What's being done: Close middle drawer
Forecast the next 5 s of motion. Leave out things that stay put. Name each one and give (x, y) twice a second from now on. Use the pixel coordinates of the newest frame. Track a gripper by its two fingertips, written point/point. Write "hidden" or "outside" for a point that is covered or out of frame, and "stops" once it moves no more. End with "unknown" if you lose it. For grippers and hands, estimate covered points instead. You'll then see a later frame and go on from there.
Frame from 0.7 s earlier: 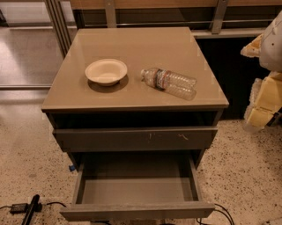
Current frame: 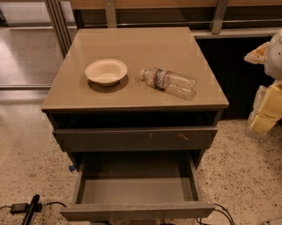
robot gripper: (245, 58)/(250, 134) (233, 94)/(237, 144) (222, 130)/(224, 153) (214, 154)/(215, 159) (213, 154)/(215, 160) (202, 172)/(203, 177) (191, 190)/(192, 194) (184, 202)/(184, 206) (182, 207)/(181, 211) (177, 213)/(177, 217) (173, 214)/(172, 218)

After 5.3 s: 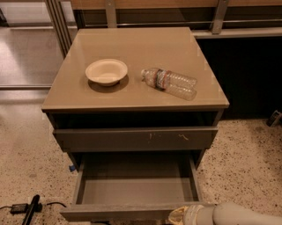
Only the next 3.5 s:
grey drawer: (137, 186) (137, 186) (137, 186) (137, 182) (137, 173) (138, 166) (138, 163) (138, 158)
robot gripper: (170, 215)/(169, 219) (170, 214)/(168, 221) (171, 213)/(168, 223) (171, 208)/(166, 223) (173, 192)/(160, 223) (163, 183)/(155, 207) (158, 178)/(155, 188) (162, 170)/(154, 200)

